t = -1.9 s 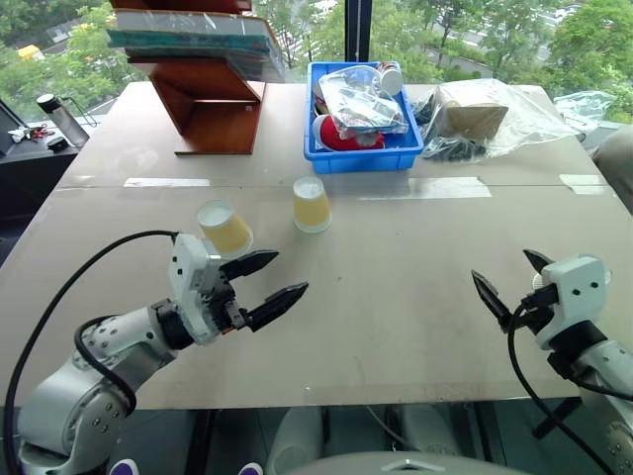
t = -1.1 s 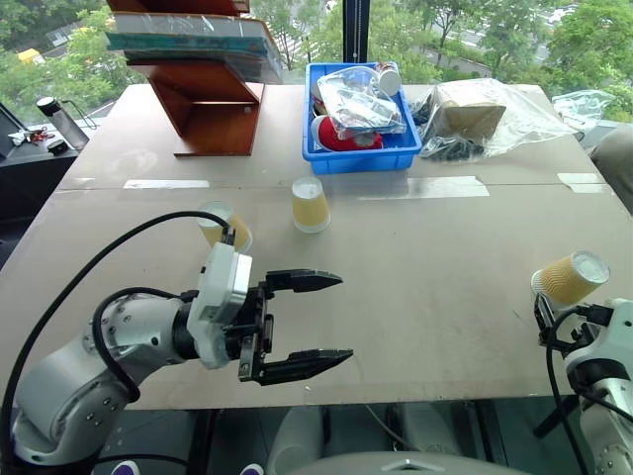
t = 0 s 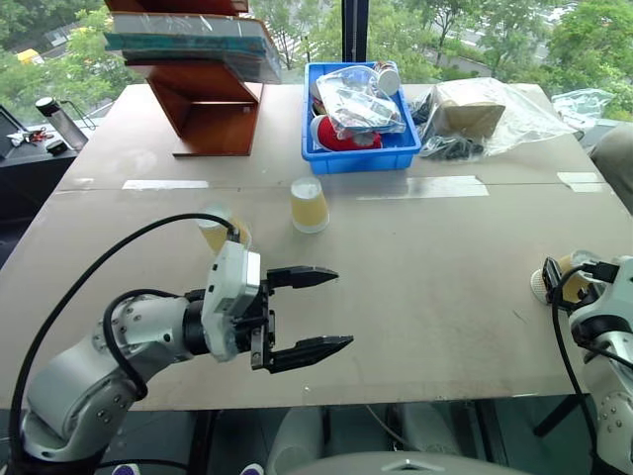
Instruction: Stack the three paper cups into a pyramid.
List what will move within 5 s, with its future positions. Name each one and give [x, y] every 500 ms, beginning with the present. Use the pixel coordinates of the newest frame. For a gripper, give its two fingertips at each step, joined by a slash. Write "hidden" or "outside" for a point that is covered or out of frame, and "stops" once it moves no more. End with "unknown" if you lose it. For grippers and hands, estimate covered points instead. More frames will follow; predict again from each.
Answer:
yellow paper cup: [570, 280] [568, 280] [512, 275] [451, 285] [421, 291] stops
left gripper: [339, 275]/[354, 337] [337, 278]/[352, 342] [333, 278]/[349, 341] [319, 281]/[337, 339] [306, 281]/[329, 335] [294, 275]/[320, 320] [258, 269]/[292, 292] [238, 247]/[277, 259] [268, 210]/[307, 218] [289, 194]/[325, 202] [296, 191]/[331, 200]
right gripper: [549, 257]/[596, 267] [558, 261]/[590, 266] [501, 262]/[533, 260] [441, 280]/[469, 265] [410, 295]/[436, 264] [414, 309]/[443, 264] [428, 301]/[453, 248] [426, 291]/[448, 231] [429, 286]/[453, 229] [434, 284]/[463, 231] [435, 289]/[465, 237]

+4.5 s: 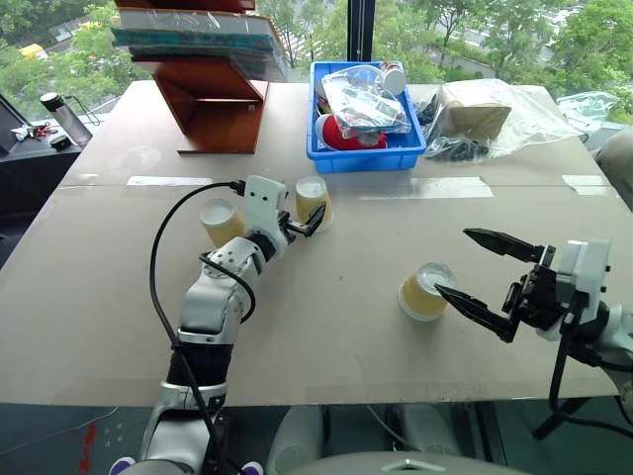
yellow paper cup: [312, 205] [312, 205] [314, 203] [331, 238] [353, 285] [365, 293] [370, 290] [374, 292] stops
left gripper: [289, 194]/[325, 202] [296, 191]/[331, 200] [299, 192]/[330, 198] [317, 223]/[342, 240] [341, 264]/[361, 292] [355, 271]/[373, 303] [361, 269]/[378, 300] [367, 266]/[383, 304] [322, 262]/[344, 294] [213, 251]/[254, 258] [198, 231]/[242, 236]
right gripper: [434, 284]/[463, 231] [435, 289]/[465, 237] [441, 284]/[474, 232] [441, 283]/[475, 231] [440, 288]/[472, 237] [440, 295]/[473, 243] [441, 297]/[473, 245] [442, 297]/[474, 247] [436, 296]/[467, 244] [425, 293]/[449, 236] [421, 298]/[443, 242]

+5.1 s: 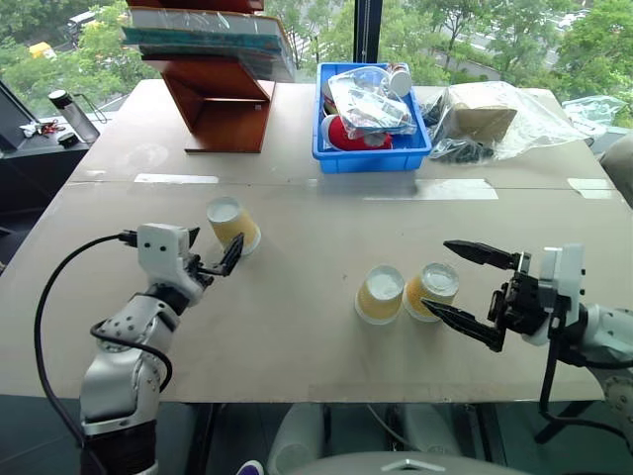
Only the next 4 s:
yellow paper cup: [233, 227] [233, 227] [233, 227] [298, 222] [383, 240] [411, 256] [415, 255] [415, 259] [416, 260]
left gripper: [200, 227]/[243, 233] [207, 221]/[247, 227] [215, 213]/[245, 220] [278, 206]/[304, 220] [367, 211]/[385, 243] [406, 225]/[417, 260] [412, 223]/[420, 263] [411, 225]/[416, 276] [337, 223]/[351, 264]
right gripper: [420, 300]/[442, 243] [420, 309]/[442, 249] [419, 311]/[443, 251] [423, 313]/[448, 256] [443, 322]/[475, 271] [462, 332]/[498, 281] [480, 344]/[514, 294] [481, 344]/[514, 292] [487, 339]/[517, 290]

